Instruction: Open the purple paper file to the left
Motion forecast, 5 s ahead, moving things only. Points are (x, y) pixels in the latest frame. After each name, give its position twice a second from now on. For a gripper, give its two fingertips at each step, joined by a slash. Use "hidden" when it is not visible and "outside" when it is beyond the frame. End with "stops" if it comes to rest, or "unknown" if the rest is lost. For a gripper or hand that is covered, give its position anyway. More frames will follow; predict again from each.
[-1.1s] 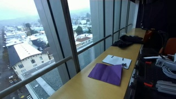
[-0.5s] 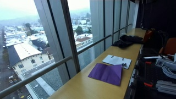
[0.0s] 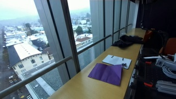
purple paper file: (106, 74) (106, 74) (106, 74) (106, 74) (106, 74) (106, 74) (106, 74) (106, 74) (106, 74) (106, 75) (104, 70)
gripper: (146, 10)/(149, 4) (130, 18)/(130, 16) (122, 32)/(120, 32) (123, 43)/(121, 44) (123, 52)/(122, 54) (123, 59)/(121, 62) (120, 63)/(118, 66) (120, 64)/(118, 68) (120, 66)/(119, 68) (117, 65)/(117, 65) (115, 58)/(115, 58)

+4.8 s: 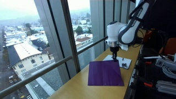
purple paper file: (105, 73) (102, 65) (100, 55) (103, 63) (102, 65) (103, 68) (103, 72) (103, 75) stops
gripper: (115, 61)/(115, 61) (112, 52)/(112, 52) (111, 46)/(111, 46) (116, 56)/(116, 56) (116, 60)/(116, 60) (115, 57)/(116, 63) (119, 55)/(119, 62) (120, 52)/(119, 56) (116, 41)/(115, 44) stops

